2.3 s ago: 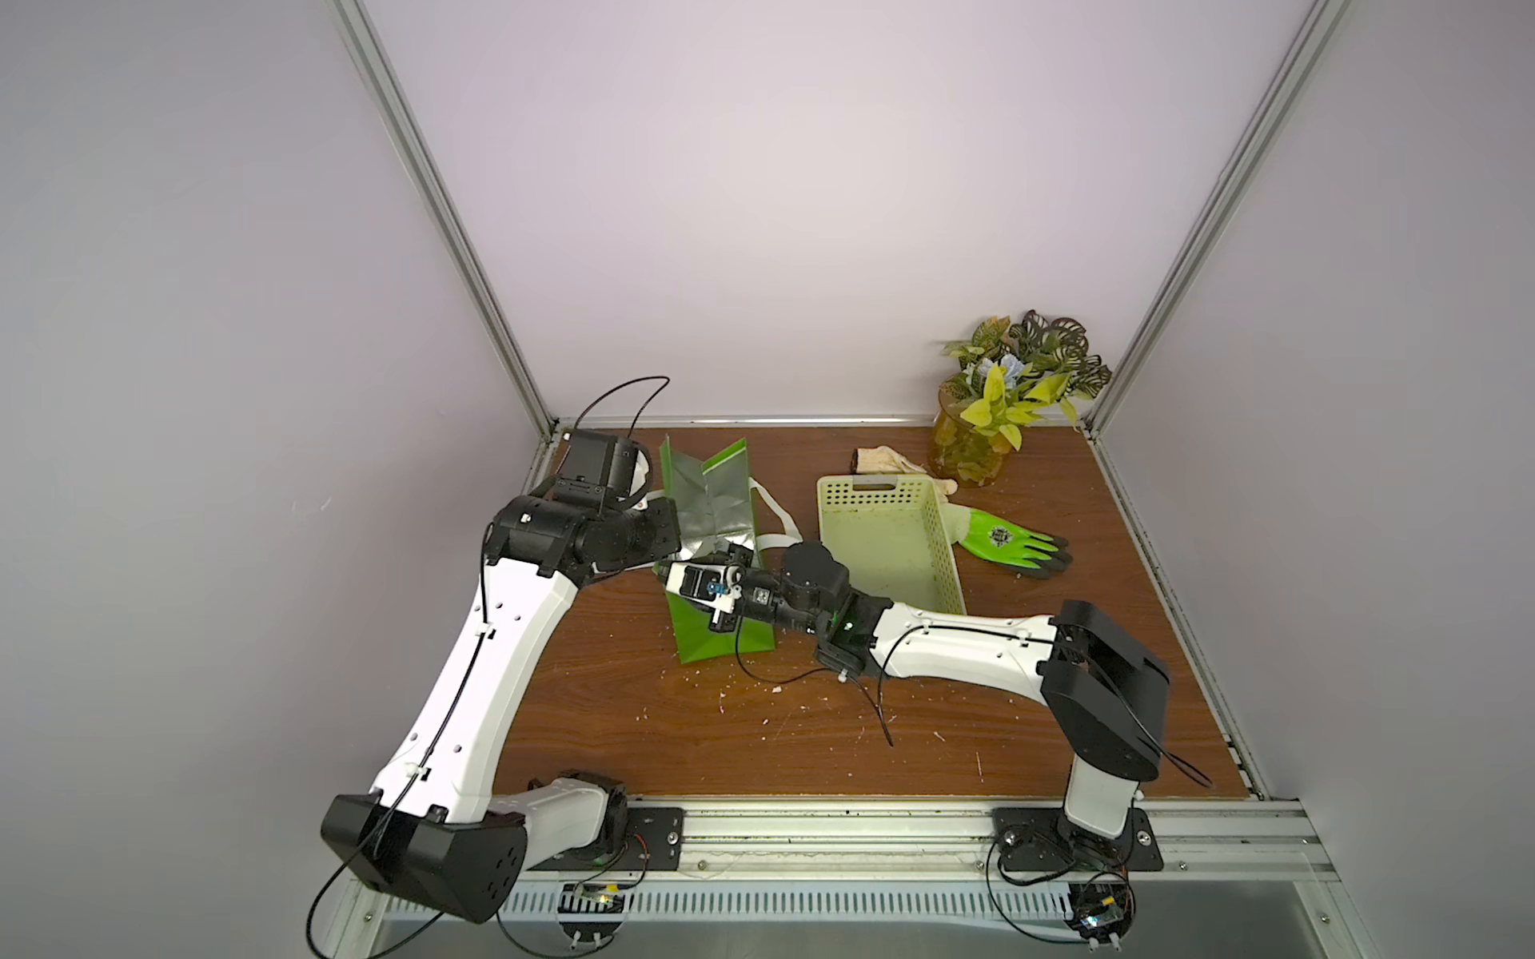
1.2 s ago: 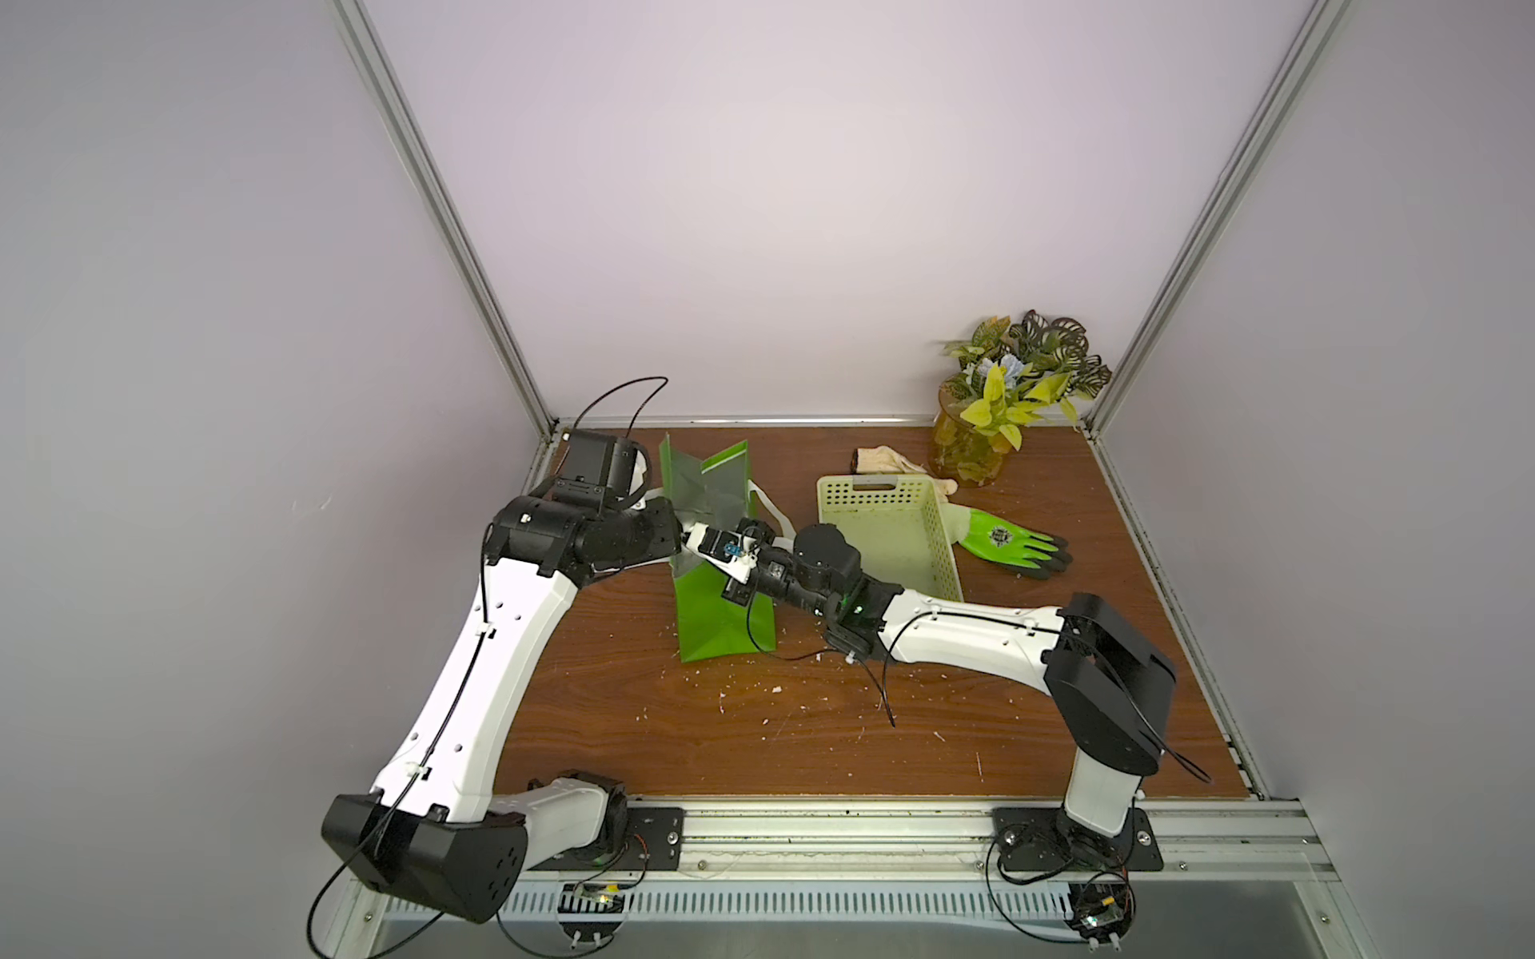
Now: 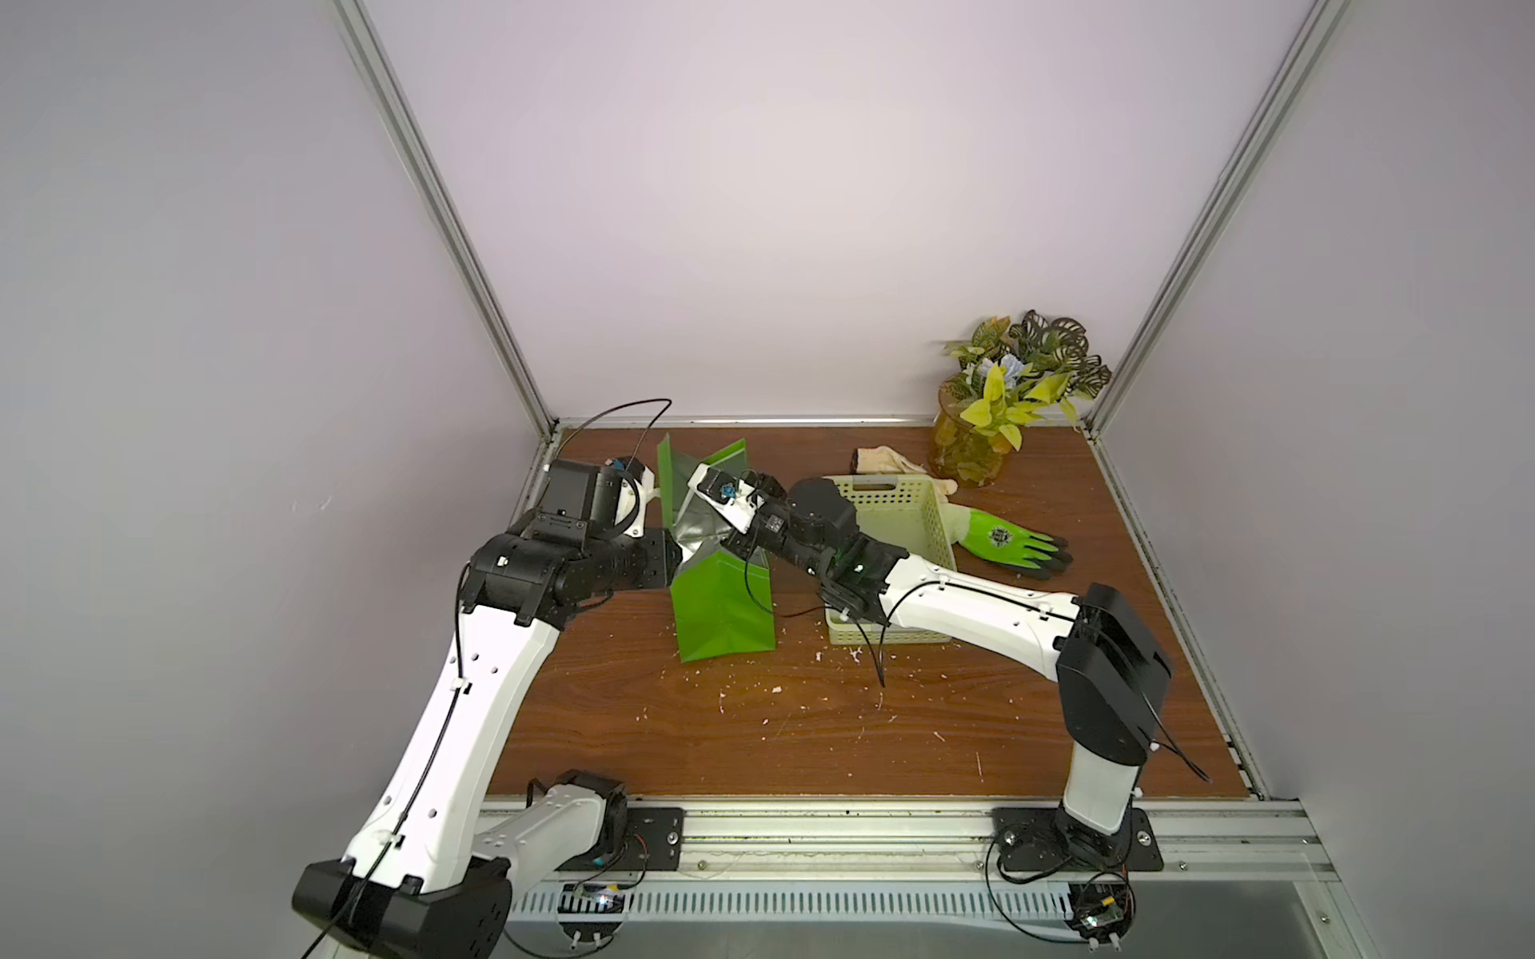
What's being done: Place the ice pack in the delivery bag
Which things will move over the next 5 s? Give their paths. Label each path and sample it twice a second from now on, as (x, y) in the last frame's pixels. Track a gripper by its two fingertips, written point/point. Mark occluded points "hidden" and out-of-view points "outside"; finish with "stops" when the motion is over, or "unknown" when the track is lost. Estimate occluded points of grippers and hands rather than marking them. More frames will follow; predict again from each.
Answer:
white adhesive backing strip: (684, 513) (697, 464) (735, 412) (765, 389) (788, 391) (804, 399) (827, 390) (910, 416) (1024, 489) (1040, 579) (1041, 586)
robot's left gripper: (656, 555)/(679, 553) (644, 554)/(662, 553) (638, 558)/(656, 557) (634, 556)/(651, 554) (635, 555)/(649, 553) (636, 560)/(646, 559) (635, 563)/(642, 562) (622, 527)/(672, 523) (621, 477)/(683, 472) stops
robot's right gripper: (699, 488)/(701, 485) (736, 429)/(739, 426) (796, 348)/(799, 346) (837, 327)/(840, 326) (857, 335)/(860, 333) (869, 333)/(872, 332) (899, 331)/(902, 330) (930, 352)/(934, 350) (1092, 494)/(1096, 494) (1069, 577)/(1095, 582) (1060, 501)/(1132, 506)

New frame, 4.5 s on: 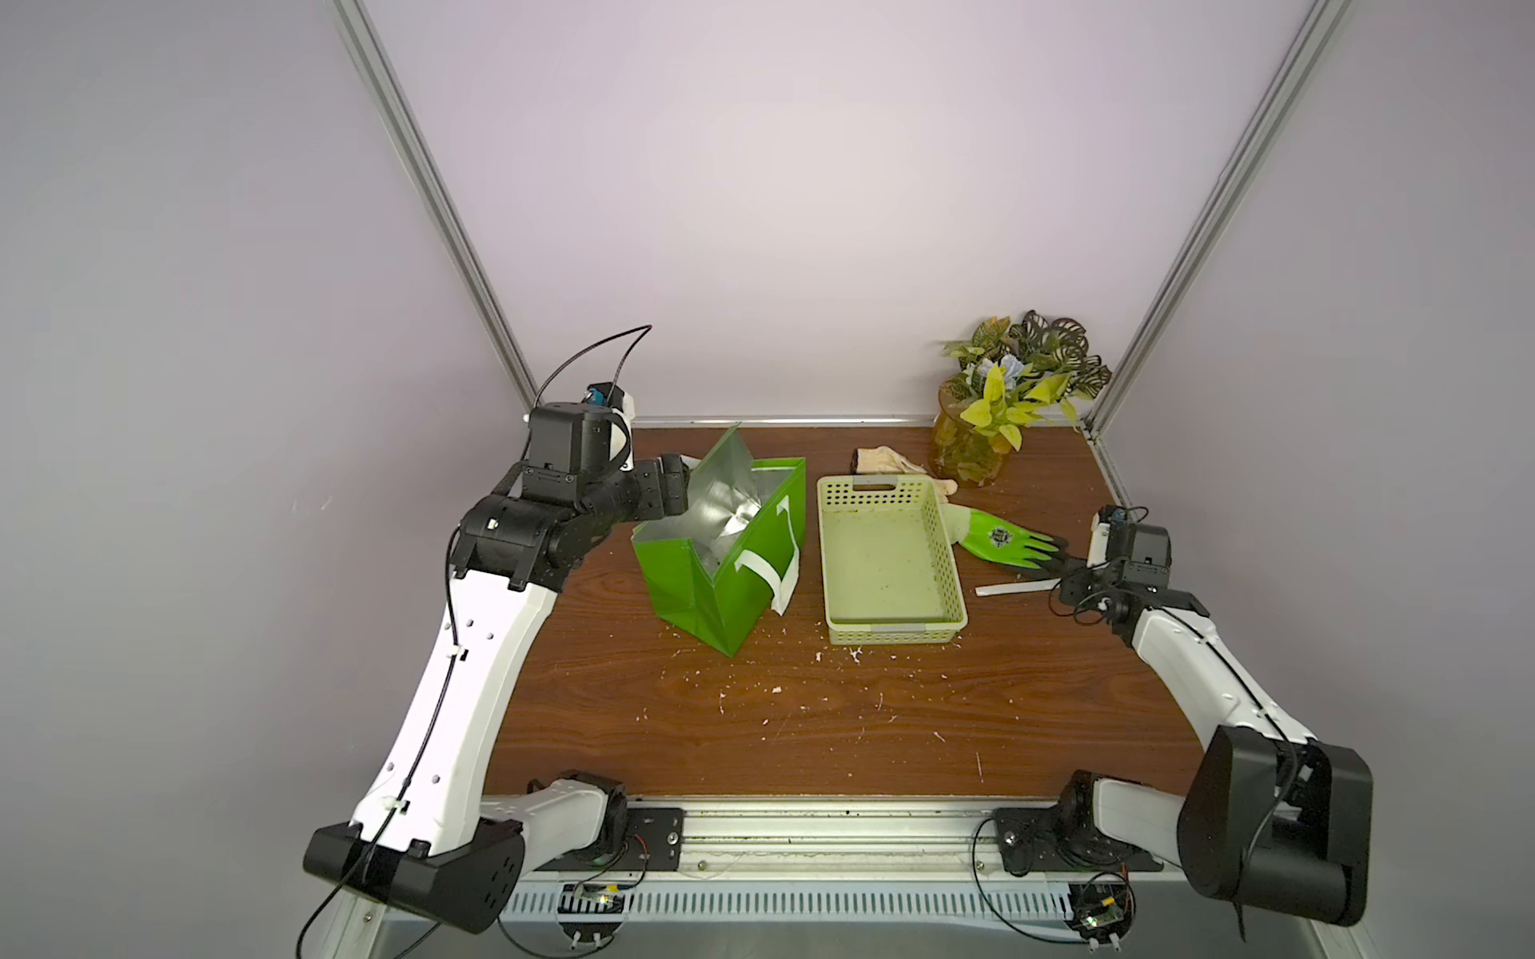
robot's left gripper: (622, 477)/(685, 472) (623, 476)/(689, 472) (650, 465)/(714, 465) (621, 443)/(661, 434) (661, 479)/(688, 472) (699, 510)/(722, 505) (717, 504)/(738, 501) (729, 503)/(748, 500) (726, 499)/(747, 495) (645, 461)/(694, 460) (618, 521)/(678, 537)
robot's right gripper: (1067, 575)/(1099, 581) (1047, 495)/(1118, 497) (841, 519)/(870, 462) (805, 501)/(818, 452) (781, 490)/(782, 480) (779, 518)/(779, 515) (790, 520)/(798, 478) (772, 512)/(776, 465) (757, 509)/(756, 487) (763, 499)/(763, 496) (773, 493)/(773, 490)

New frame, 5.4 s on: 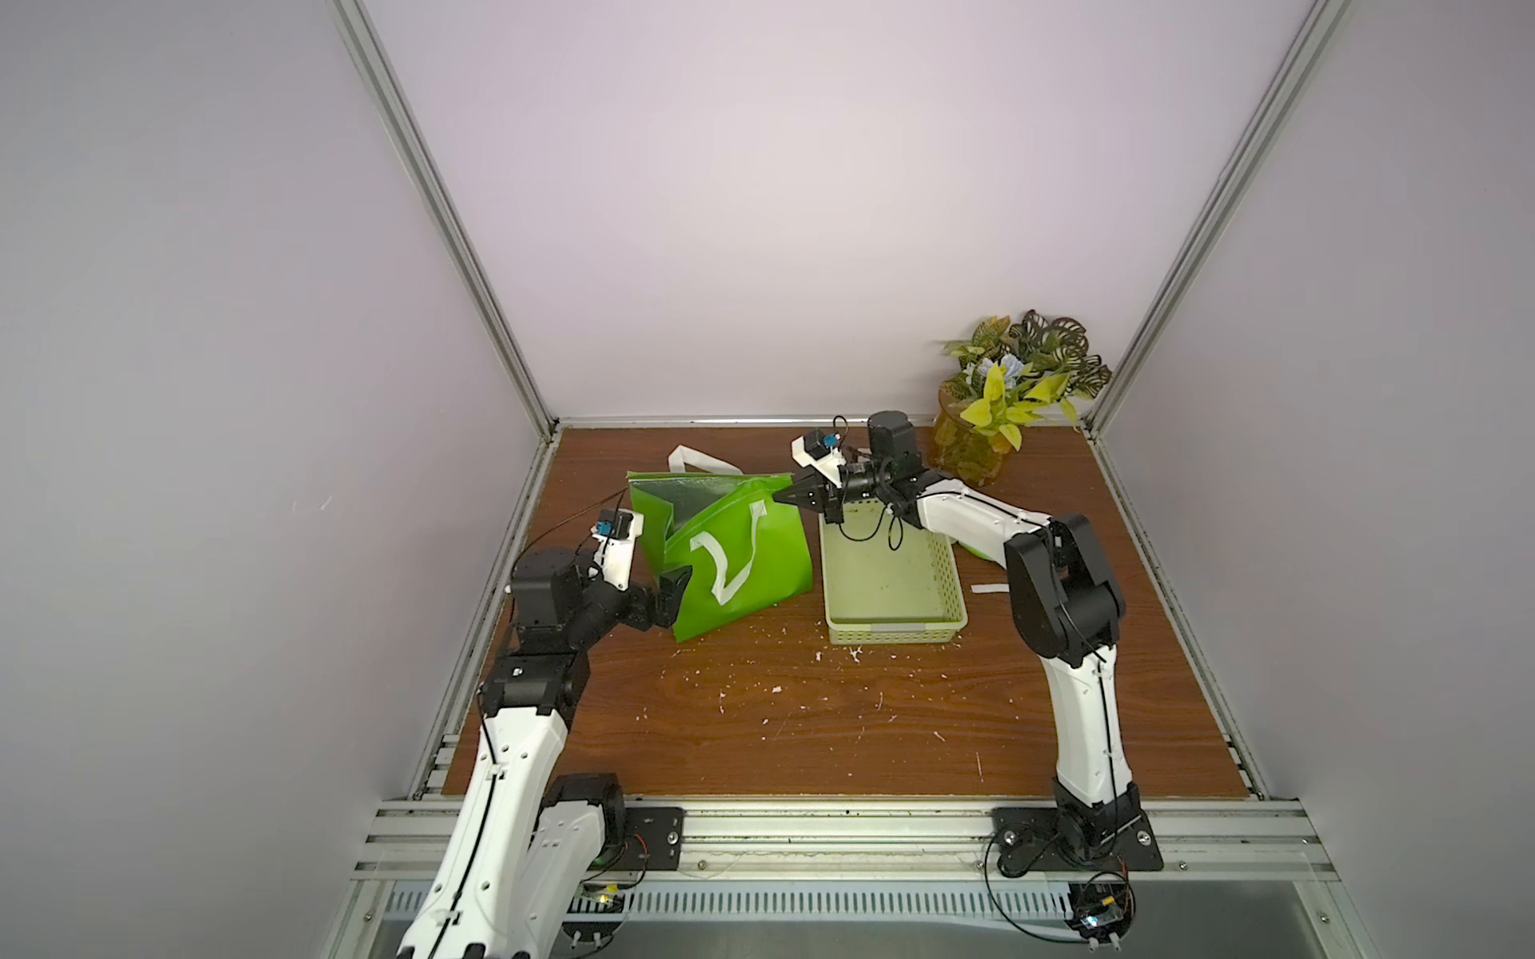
robot's left gripper: (633, 550)/(688, 569) (622, 518)/(675, 537) (628, 493)/(673, 522) (652, 490)/(675, 514) (661, 499)/(676, 518) (669, 502)/(672, 505) stops
robot's right gripper: (776, 495)/(776, 492) (776, 493)/(776, 490) (778, 492)/(777, 489) (779, 490)/(779, 487) (779, 491)/(779, 485) (782, 494)/(782, 475) (783, 491)/(783, 453) (785, 470)/(784, 433) stops

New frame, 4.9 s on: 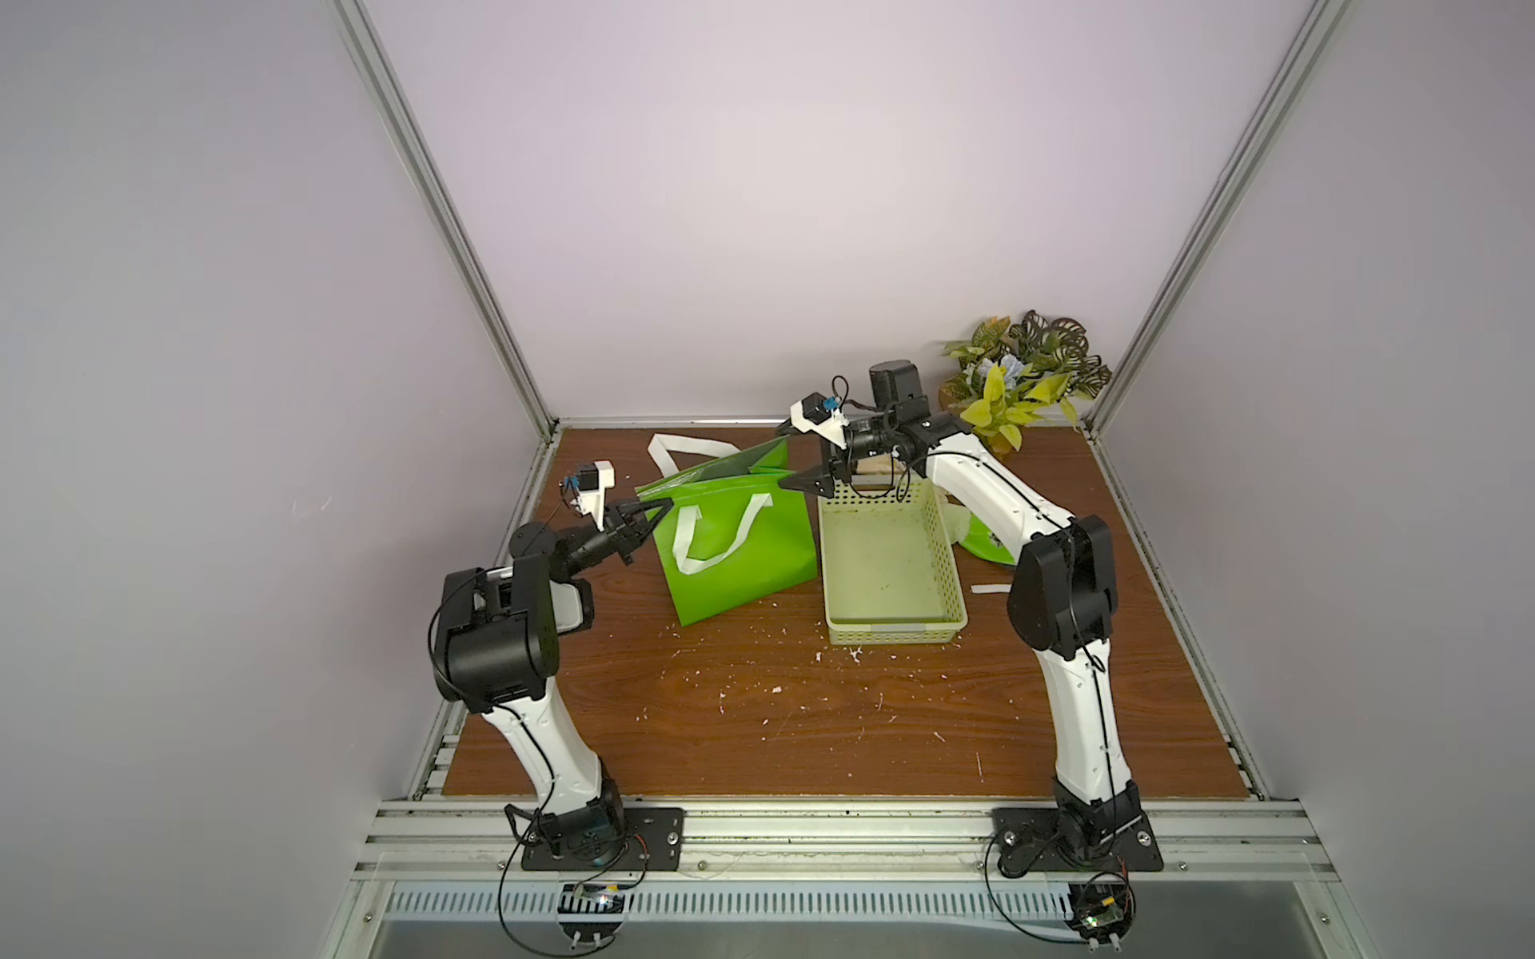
robot's right gripper: (778, 482)/(775, 429) (776, 476)/(774, 419) (765, 462)/(761, 400) (725, 480)/(719, 416) (729, 478)/(726, 430) (729, 464)/(728, 428) (722, 480)/(719, 450) (717, 483)/(713, 438) (700, 431)/(705, 379) (691, 442)/(697, 394) (691, 471)/(692, 426)

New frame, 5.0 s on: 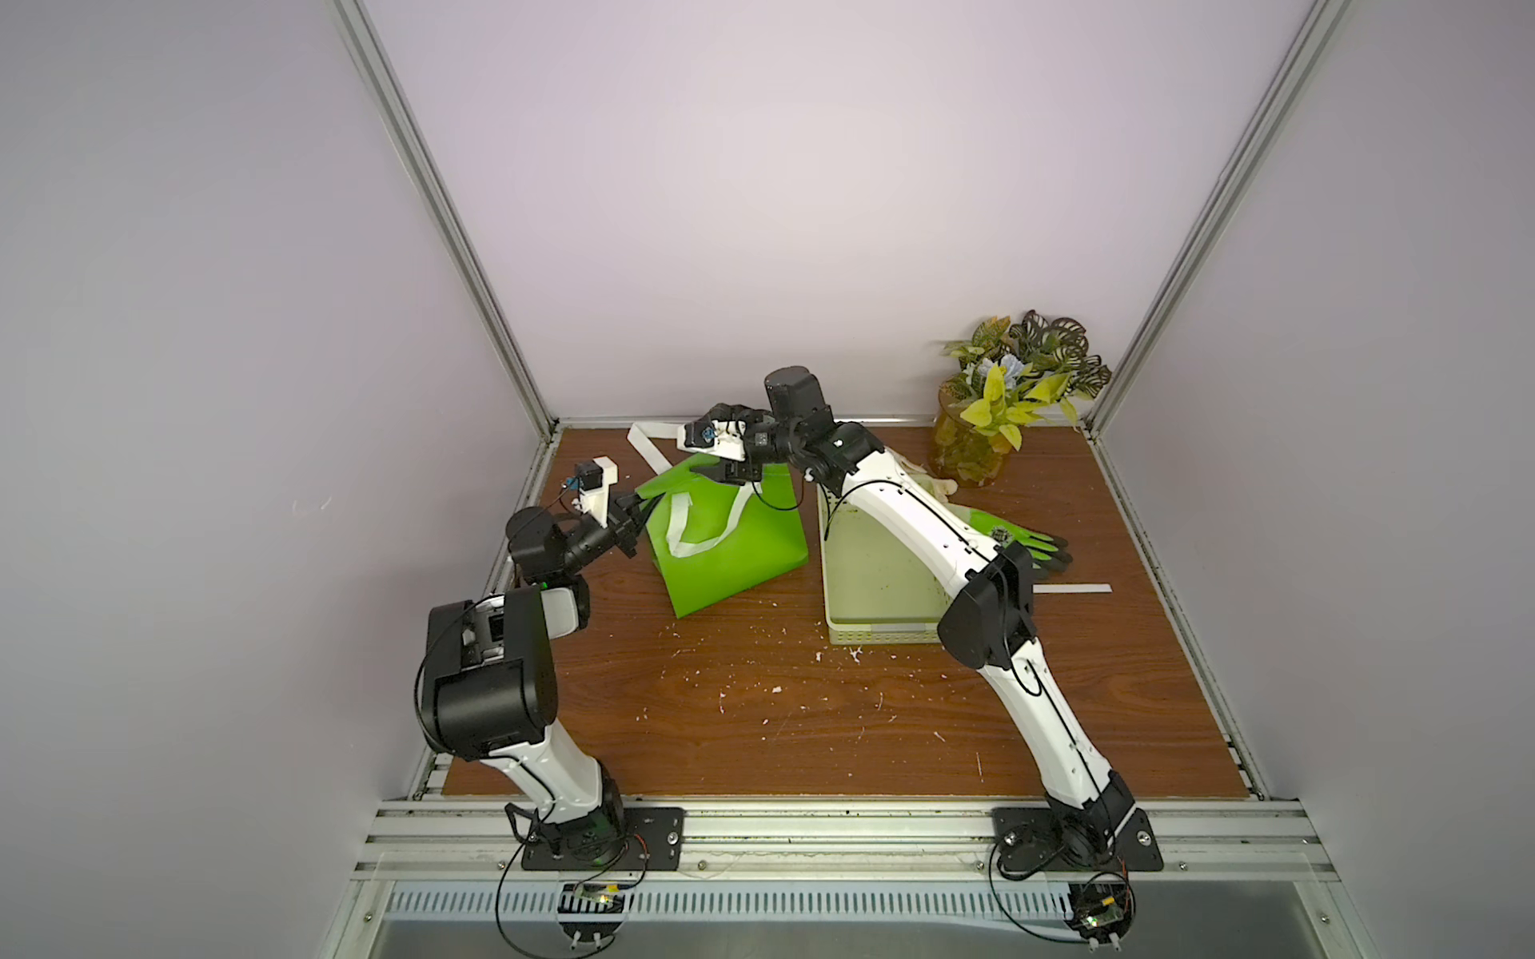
robot's left gripper: (662, 489)/(662, 489) (664, 488)/(664, 489) (665, 488)/(667, 489) (649, 487)/(672, 507) (629, 477)/(666, 504) (639, 454)/(667, 474) (664, 467)/(674, 475) (672, 478)/(673, 479) stops
robot's right gripper: (690, 468)/(692, 423) (693, 479)/(693, 440) (691, 481)/(691, 445) (690, 480)/(691, 447) (690, 479)/(691, 447) (690, 479)/(691, 447) (690, 480)/(691, 446) (755, 470)/(762, 408) (786, 478)/(797, 421) (771, 479)/(779, 434) (763, 462)/(764, 426)

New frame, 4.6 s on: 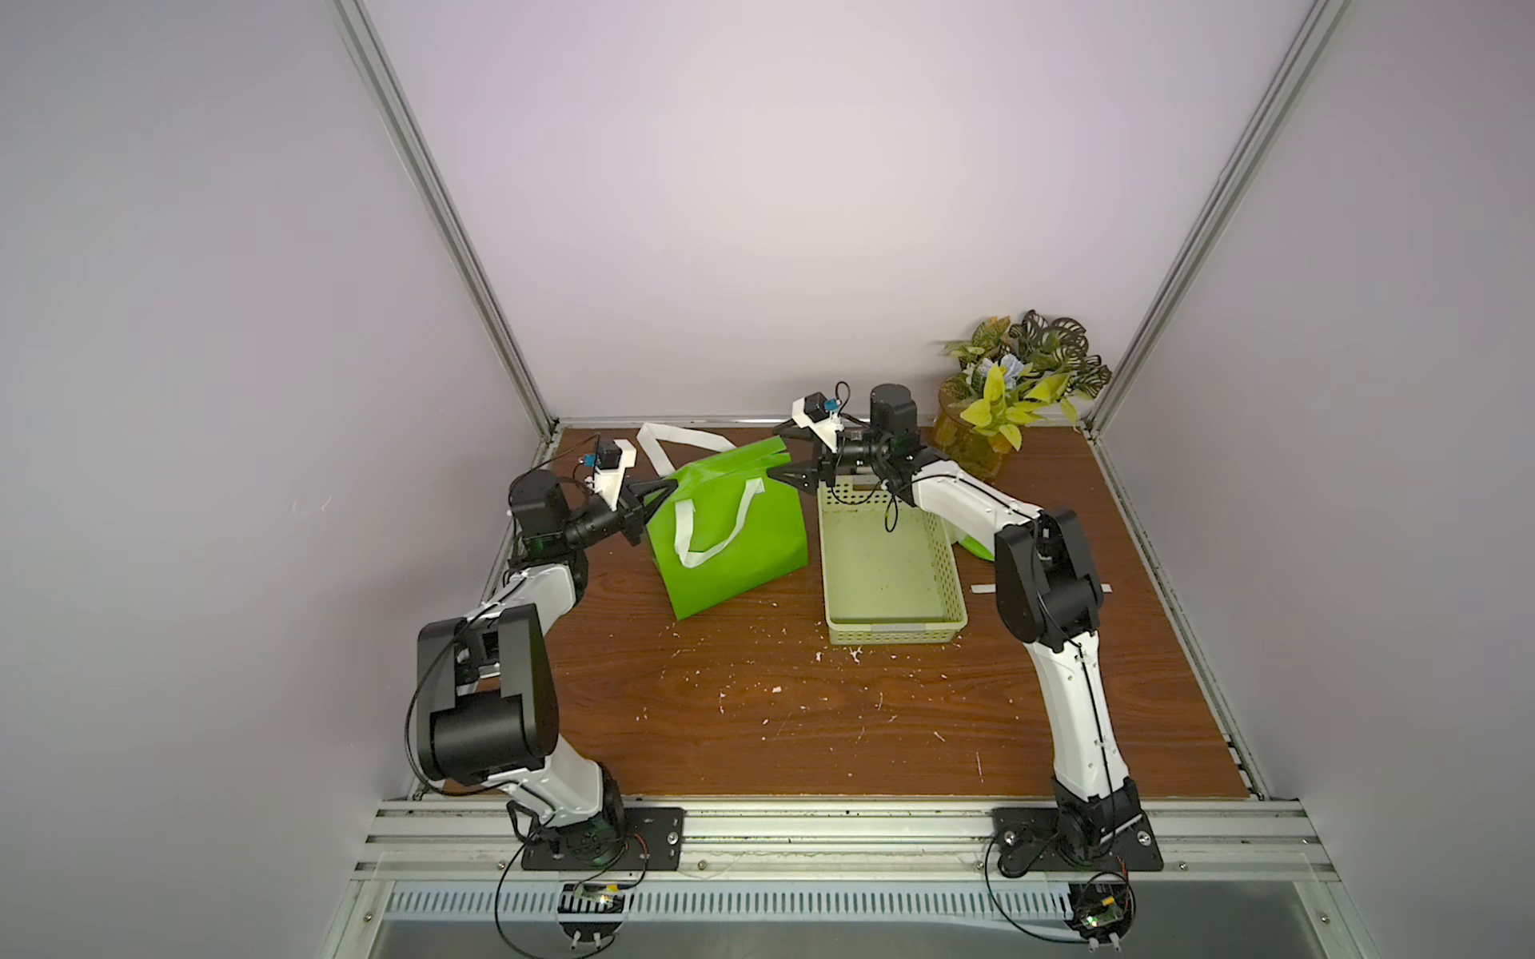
robot's right gripper: (768, 471)/(774, 429) (763, 465)/(764, 430) (764, 463)/(764, 442) (773, 468)/(773, 456) (772, 466)/(772, 464) (770, 466)/(770, 464) (775, 495)/(776, 452) (767, 460)/(768, 419) (762, 465)/(762, 454) stops

